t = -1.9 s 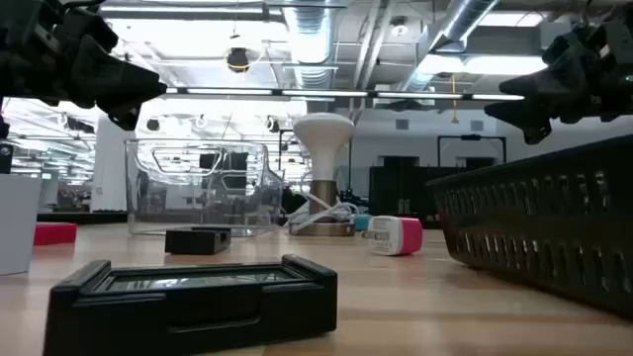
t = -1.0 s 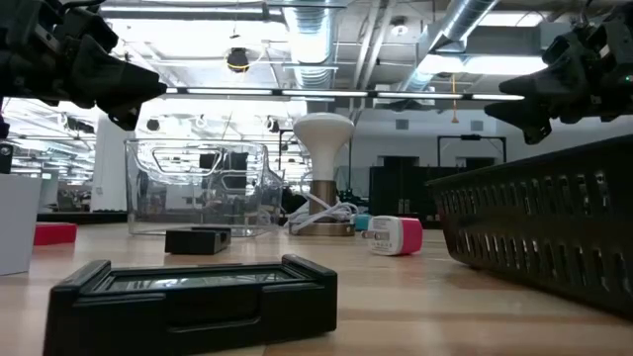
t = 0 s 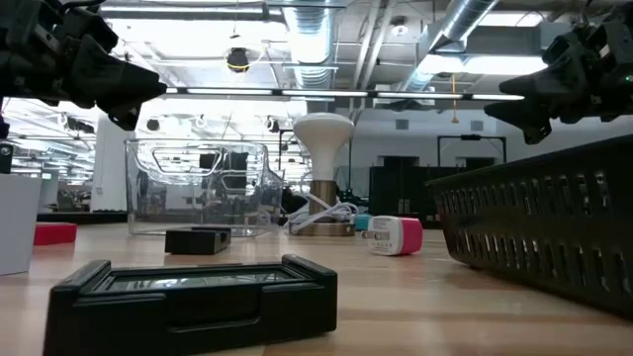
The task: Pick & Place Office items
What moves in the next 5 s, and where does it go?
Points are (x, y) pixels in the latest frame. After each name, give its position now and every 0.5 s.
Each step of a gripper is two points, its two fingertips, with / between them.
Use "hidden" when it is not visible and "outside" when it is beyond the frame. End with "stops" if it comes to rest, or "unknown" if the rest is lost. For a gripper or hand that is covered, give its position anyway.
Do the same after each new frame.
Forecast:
robot's left gripper: (165, 90)/(158, 82) (168, 40)/(161, 28) (169, 13)/outside (196, 68)/(194, 54) (195, 26)/(190, 12) outside outside outside outside outside outside
robot's right gripper: (498, 93)/(485, 112) (498, 93)/(485, 112) (498, 93)/(485, 112) (491, 58)/(481, 89) (499, 21)/(486, 55) outside/(503, 26) outside/(525, 1) outside outside outside outside

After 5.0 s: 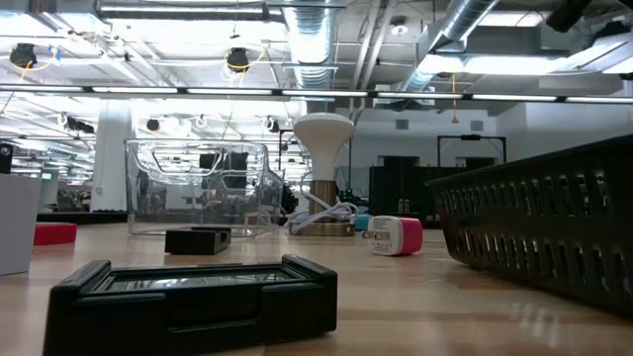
red plastic stamp: (49, 233) (49, 233) (49, 233) (49, 233) (51, 233) (55, 175) (60, 35) (247, 9) (429, 12) (526, 27) (551, 83)
robot's left gripper: outside outside outside (48, 207)/outside (35, 236)/outside (14, 237)/outside (59, 53)/(12, 17) (266, 45)/(254, 29) (414, 25)/(422, 4) (494, 54)/(515, 23) (513, 119)/(540, 97)

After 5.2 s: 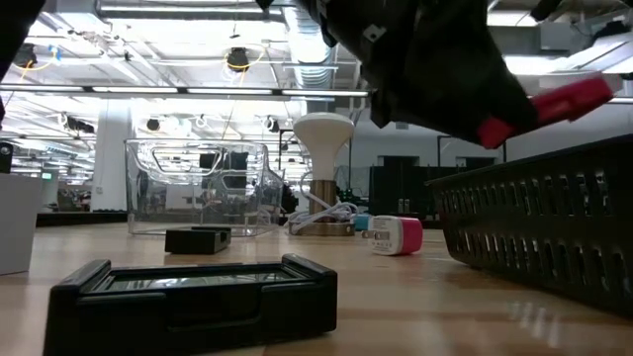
red plastic stamp: (546, 112) (558, 195) (556, 221) (555, 248) (554, 258) stops
robot's left gripper: (506, 139)/(530, 122) (507, 139)/(537, 114) (433, 47)/(446, 4) outside outside outside outside outside outside outside outside

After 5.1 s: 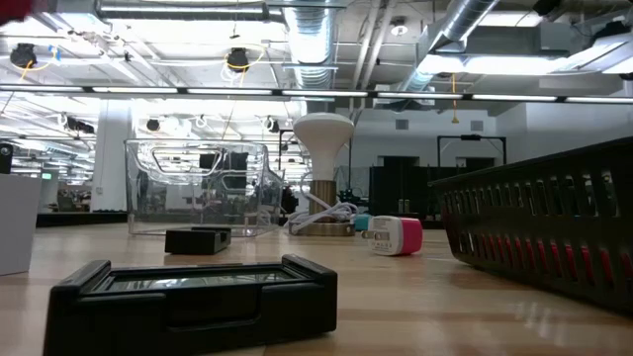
red plastic stamp: (10, 5) (250, 15) (415, 37) (465, 74) (515, 112) (554, 156) (584, 202) stops
robot's left gripper: (20, 21)/outside (290, 31)/outside (463, 25)/outside (534, 83)/(560, 51) (555, 105)/(586, 75) (534, 123)/(577, 85) (488, 51)/outside outside outside (188, 162)/(129, 80) (215, 239)/(204, 253)

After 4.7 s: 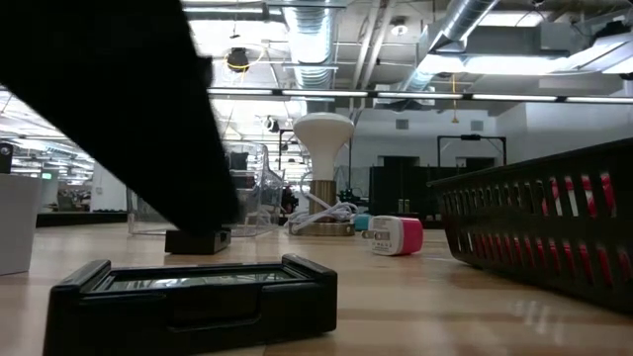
large black stamp with clear window: (193, 305) (193, 305) (210, 297) (340, 187) (471, 77) (586, 45) (584, 134) (556, 220) hidden hidden hidden
robot's left gripper: (216, 225)/(207, 229) (193, 272)/(153, 325) (166, 327)/outside (332, 182)/(359, 167) (465, 74)/(489, 52) (586, 67)/outside (550, 151)/(595, 129) (531, 185)/(597, 159) (463, 98)/(506, 58) (225, 100)/(263, 87) (201, 188)/(256, 169)

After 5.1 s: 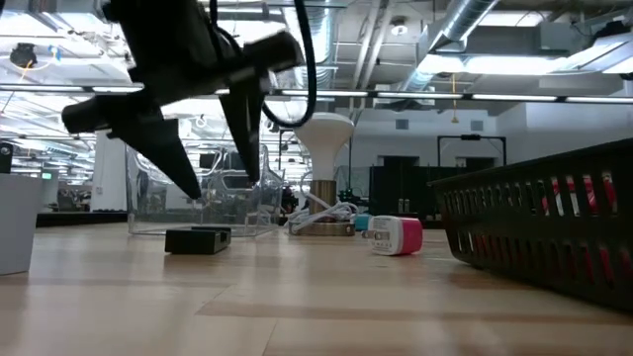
red plastic stamp: (584, 202) (584, 202) (584, 202) (584, 202) (584, 202) (584, 202) (584, 202) (580, 202) (574, 202) stops
small black stamp: (198, 240) (198, 240) (197, 240) (196, 239) (269, 204) (392, 146) (515, 87) hidden hidden hidden hidden
robot's left gripper: (200, 197)/(254, 181) (186, 214)/(242, 204) (166, 245)/(227, 238) (158, 267)/(203, 265) (211, 189)/(245, 174) (336, 86)/(359, 53) (481, 75)/(516, 38) (584, 102)/outside (592, 97)/outside outside outside

